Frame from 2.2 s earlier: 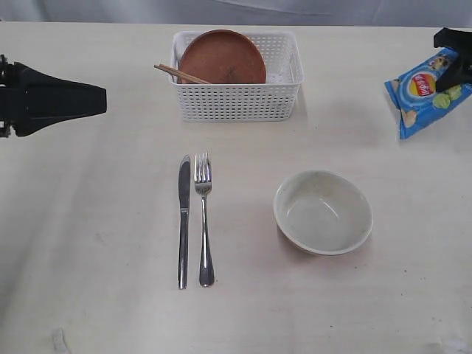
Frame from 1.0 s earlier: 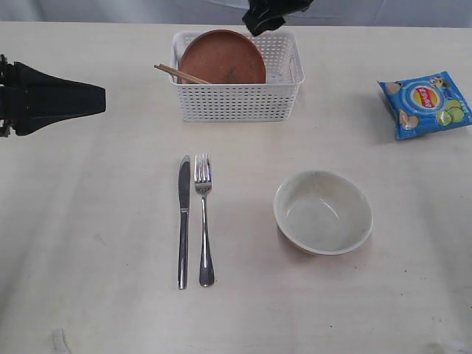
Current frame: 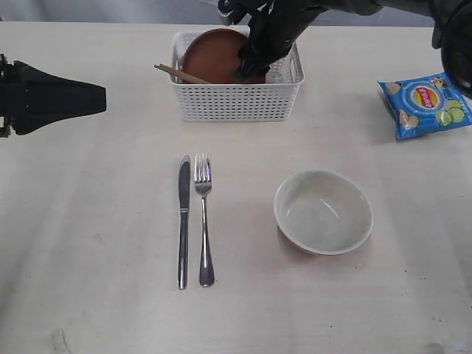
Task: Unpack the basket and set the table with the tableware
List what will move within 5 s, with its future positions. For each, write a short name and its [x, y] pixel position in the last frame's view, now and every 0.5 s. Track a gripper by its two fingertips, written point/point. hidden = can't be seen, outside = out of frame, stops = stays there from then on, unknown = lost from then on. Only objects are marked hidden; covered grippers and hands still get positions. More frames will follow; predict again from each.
white plastic basket: [237, 77] [216, 81] [189, 91] [164, 101] [162, 102] [161, 102] [160, 102] stops
brown round plate: [223, 64] [196, 67] [168, 76] [143, 87] [143, 88] [142, 88] [143, 88] [144, 87] [149, 85] [158, 84] [172, 85]
pair of wooden chopsticks: [213, 87] [191, 94] [161, 104] [133, 114] [131, 115] [130, 116] [129, 116] [128, 114] stops
robot's left gripper: [97, 98]/[109, 100] [97, 98]/[109, 100] [97, 98]/[109, 100] [52, 57]/[76, 49] [114, 60]/[129, 69] [119, 65]/[134, 76] [131, 72]/[132, 73] [112, 52]/[136, 73] [108, 43]/[140, 68] [109, 44]/[141, 67] [109, 48]/[142, 63]
robot's right gripper: [244, 74]/[262, 52] [239, 65]/[242, 63] [193, 81]/[196, 79] [182, 80]/[184, 79] [182, 82]/[184, 81] [182, 82]/[183, 81] [178, 76]/[180, 74] [177, 70]/[178, 69] [176, 61]/[177, 60] [176, 31]/[176, 31] [187, 28]/[187, 28]

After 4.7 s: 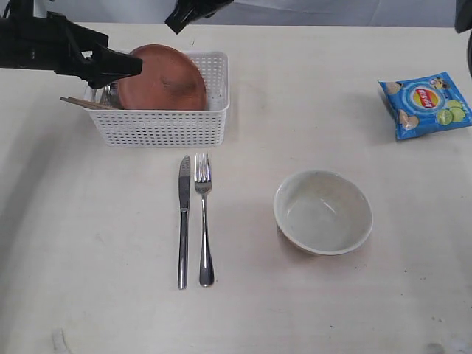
white plastic basket: [158, 100] [158, 100] [156, 99] [173, 102] stops
brown round plate: [162, 83] [179, 86] [176, 87] [192, 82] [192, 30] [325, 49] [327, 80] [321, 97] [323, 110] [338, 108] [336, 105]
steel cup: [129, 92] [131, 91] [133, 91] [152, 93] stops
pair of wooden chopsticks: [125, 115] [125, 115] [123, 114] [135, 115] [140, 114] stops
robot's left gripper: [111, 44]/[142, 67] [112, 62]/[141, 67] [138, 85]/[162, 89] [158, 79]/[162, 80] [155, 19]/[160, 19] [282, 35]/[290, 36] [302, 74]/[310, 73] [293, 93]/[301, 92] [282, 95]/[318, 92] [287, 59]/[317, 56] outside
robot's right gripper: [180, 16]/[180, 16] [203, 37]/[203, 37] [204, 38]/[204, 38] [204, 38]/[204, 38] outside outside outside outside outside [356, 35]/[356, 35] [352, 127]/[352, 127]

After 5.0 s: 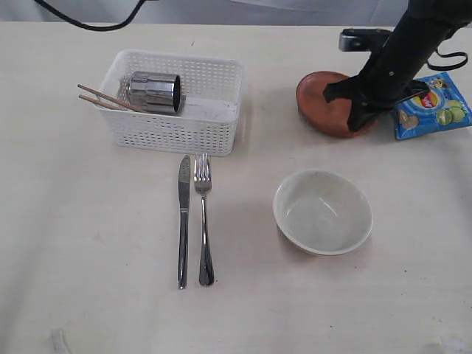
blue chip bag: [426, 105] [426, 105] [425, 105] [423, 105] [421, 104] [412, 100] [387, 94] [338, 86] [332, 99] [333, 103] [333, 103]
robot's left gripper: outside outside outside outside outside outside outside outside outside outside [96, 27]/[96, 27]
robot's right gripper: [352, 127]/[352, 127] [345, 125]/[345, 125] [426, 86]/[467, 108] [433, 106]/[461, 118] [430, 98]/[463, 116] [430, 104]/[438, 108] [444, 53]/[444, 53] [358, 64]/[359, 64] [348, 90]/[361, 93] [342, 34]/[374, 45] [172, 28]/[208, 33]

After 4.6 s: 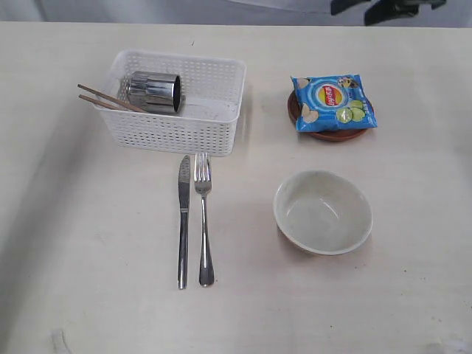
white plastic basket: [173, 102] [174, 102] [176, 102] [176, 101] [176, 100] [176, 100] [173, 99] [159, 99] [145, 98] [134, 97] [134, 97]
steel cup: [155, 93] [155, 93] [156, 94] [152, 89] [183, 70] [270, 28] [279, 76] [271, 82] [263, 88] [256, 94] [248, 98]
pair of wooden chopsticks: [140, 114] [141, 114] [142, 113] [143, 112] [144, 111] [144, 111] [141, 111] [127, 110] [114, 108] [103, 107] [103, 107]
robot's left gripper: outside [96, 28]/[96, 28] [95, 25]/[95, 25] stops
robot's right gripper: [325, 11]/[358, 21] [156, 41]/[192, 52] [142, 76]/[174, 88] [138, 83]/[164, 92] [140, 65]/[144, 66] [265, 26]/[269, 25] [250, 80]/[254, 79] [221, 99]/[225, 99] [238, 94]/[241, 93] [237, 100]/[241, 100] [222, 89]/[247, 86]

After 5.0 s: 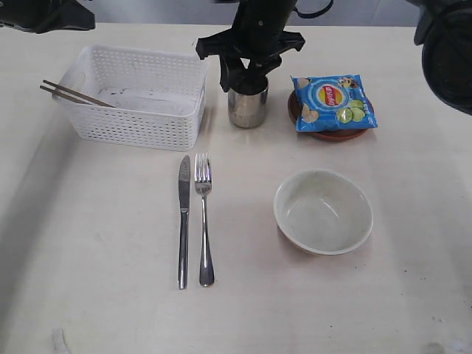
white plastic basket: [134, 97] [134, 97] [134, 97] [134, 97] [133, 97] [107, 95] [81, 93] [56, 125] [55, 145] [55, 177] [90, 162]
pair of wooden chopsticks: [103, 107] [103, 107] [103, 107] [103, 107] [101, 107] [78, 112] [55, 117] hidden [22, 176] [11, 198] [50, 157]
dark wooden spoon: hidden hidden hidden hidden hidden hidden [100, 114] hidden [48, 192] [37, 219] [98, 183]
robot's left gripper: [95, 22]/[95, 22] [91, 22]/[91, 22] [50, 15]/[50, 15] [120, 89]/[142, 111] [144, 106]/[149, 138] [148, 115]/[151, 136] [102, 128]/[102, 129] [70, 156]/[70, 157] [18, 196]/[17, 197] [7, 222]/[6, 223] [60, 198]/[60, 199]
robot's right gripper: [222, 89]/[247, 86] [194, 27]/[221, 23] [129, 43]/[156, 34] [249, 25]/[277, 28] [232, 59]/[259, 63] [232, 59]/[259, 63] [232, 59]/[259, 63] [232, 60]/[258, 63] [232, 59]/[258, 62] [231, 56]/[257, 59] [229, 68]/[254, 70]

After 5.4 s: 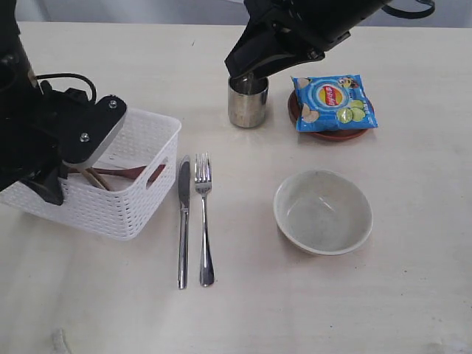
white plastic basket: [90, 164] [70, 187] [69, 189] [70, 187] [70, 187] [70, 187] [70, 186] [70, 185] [73, 184] stops
pair of wooden chopsticks: [55, 151] [56, 173] [59, 175] [60, 173] [60, 173] [61, 170] [63, 163] [64, 156] [89, 94] [263, 62] [430, 118]
dark wooden spoon: [107, 173] [85, 183] [84, 183] [85, 182] [85, 182] [85, 181] [86, 180] [86, 178] [89, 178] stops
robot's left gripper: [61, 199]/[61, 200] [34, 230]/[25, 242] [61, 170]/[32, 227] outside outside outside stops
robot's right gripper: [228, 68]/[254, 70] [219, 72]/[244, 73] [214, 68]/[240, 68] [168, 57]/[200, 53] [72, 182]/[96, 159] [36, 194]/[63, 174] [48, 188]/[73, 169] [51, 173]/[55, 170] [50, 106]/[54, 103] [214, 28]/[219, 27] [443, 105]/[448, 106]

